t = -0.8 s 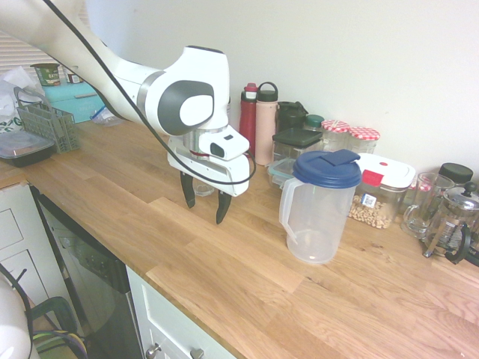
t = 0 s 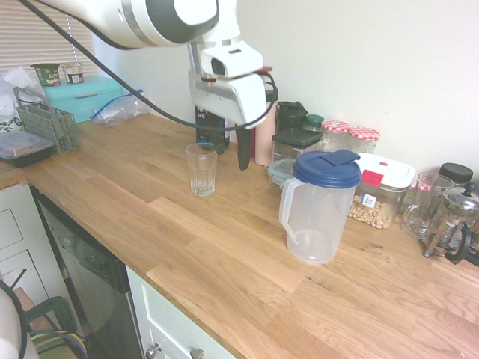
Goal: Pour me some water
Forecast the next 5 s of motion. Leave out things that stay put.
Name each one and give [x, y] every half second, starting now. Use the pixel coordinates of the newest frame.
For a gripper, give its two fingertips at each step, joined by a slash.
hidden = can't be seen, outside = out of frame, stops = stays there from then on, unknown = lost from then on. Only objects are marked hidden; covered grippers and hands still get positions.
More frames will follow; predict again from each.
clear plastic pitcher with blue lid: [320, 206] [320, 206] [320, 206] [320, 206] [320, 206] [318, 207] [317, 203] [315, 177] [268, 156] [225, 141] [216, 147]
gripper: [244, 165]/[222, 151] [258, 172]/[240, 154] [286, 203]/[262, 182] [308, 210]/[280, 190] [306, 208]/[282, 191] [296, 207]/[284, 199] [291, 206]/[287, 203] [298, 169]/[292, 167] [262, 149]/[257, 148] [230, 128]/[224, 128] [224, 128]/[220, 129]

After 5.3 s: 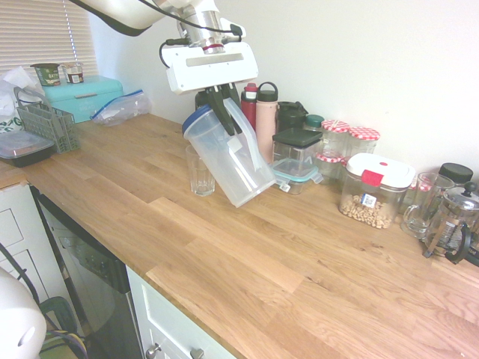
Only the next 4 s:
clear plastic pitcher with blue lid: [227, 151] [234, 151] [242, 155] [243, 156] [254, 137] [276, 123] [311, 162] [320, 184] [320, 199]
gripper: [236, 128]/[232, 129] [242, 126]/[239, 127] [249, 130]/[245, 131] [250, 131]/[247, 132] [261, 117]/[257, 118] [280, 99]/[274, 100] [307, 148]/[301, 147] [308, 178]/[302, 176] [302, 201]/[298, 199]

